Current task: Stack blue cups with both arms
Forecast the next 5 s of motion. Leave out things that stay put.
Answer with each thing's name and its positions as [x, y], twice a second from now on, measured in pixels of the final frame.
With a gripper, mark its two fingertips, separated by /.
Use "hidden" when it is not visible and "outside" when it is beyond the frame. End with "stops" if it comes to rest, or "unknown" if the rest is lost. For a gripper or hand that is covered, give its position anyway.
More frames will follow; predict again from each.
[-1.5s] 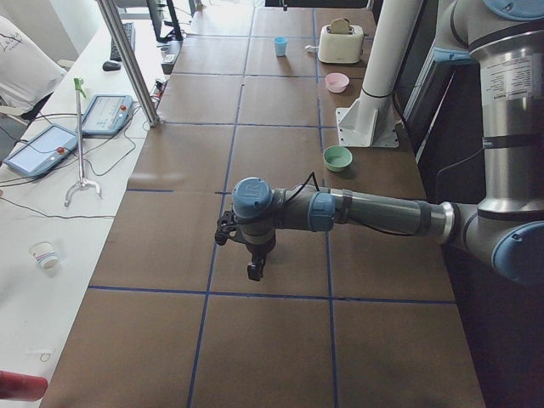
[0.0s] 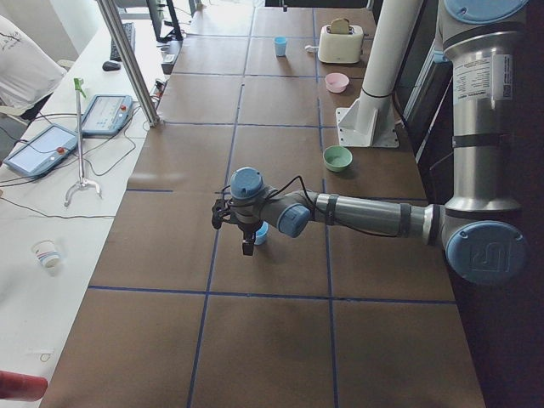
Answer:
light blue cup: [259, 233] [259, 233] [259, 233] [259, 233] [259, 228] [260, 186] [260, 145] [261, 116] [263, 116] [265, 116] hidden
left gripper: [247, 255]/[250, 249] [249, 255]/[251, 249] [250, 255]/[252, 248] [251, 253]/[253, 246] [254, 239]/[256, 233] [256, 196]/[258, 191] [259, 154]/[260, 149] [262, 125]/[262, 120] [264, 125]/[264, 119] [266, 125]/[266, 119] [262, 146]/[261, 141]

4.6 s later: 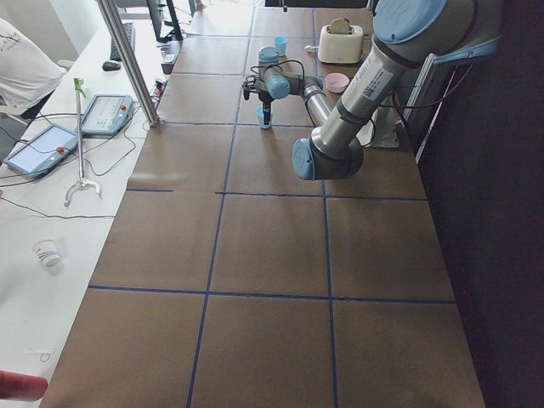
light blue cup: [280, 47] [280, 47] [280, 47] [280, 47] [280, 47] [280, 47] [280, 47] [276, 47] [272, 47] [268, 49] [264, 71]
left gripper: [267, 125]/[267, 119] [261, 151]/[259, 146] [242, 216]/[245, 212] [227, 272]/[234, 270] [232, 281]/[238, 278] [237, 291]/[243, 287] [241, 299]/[247, 294] [242, 300]/[248, 296] [244, 302]/[249, 297] stops
right gripper: [285, 11]/[285, 9] [285, 11]/[285, 9] [284, 12]/[284, 10] [283, 14]/[283, 12] [282, 24]/[282, 22] [281, 33]/[281, 31] [279, 42]/[279, 39] [276, 42]/[276, 39] [272, 42]/[272, 39] [268, 43]/[268, 41] [265, 65]/[265, 63]

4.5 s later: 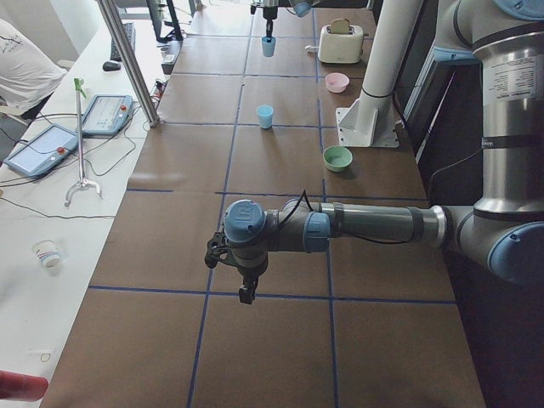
light blue cup: [269, 47] [264, 69] [264, 86] [265, 98] [265, 106] [265, 114] stops
left gripper: [246, 303]/[250, 298] [247, 303]/[250, 298] [248, 303]/[250, 298] [248, 303]/[250, 298] [248, 303]/[250, 298] [248, 303]/[250, 298] [247, 303]/[249, 297] [248, 304]/[249, 298] [251, 308]/[252, 302] [254, 311]/[255, 305] [259, 313]/[259, 307]
right gripper: [269, 42]/[269, 39] [266, 64]/[265, 61] [266, 82]/[264, 79] [267, 92]/[265, 89] [266, 97]/[265, 94] [265, 103]/[264, 99] [260, 82]/[259, 79] [256, 67]/[256, 65] outside outside outside

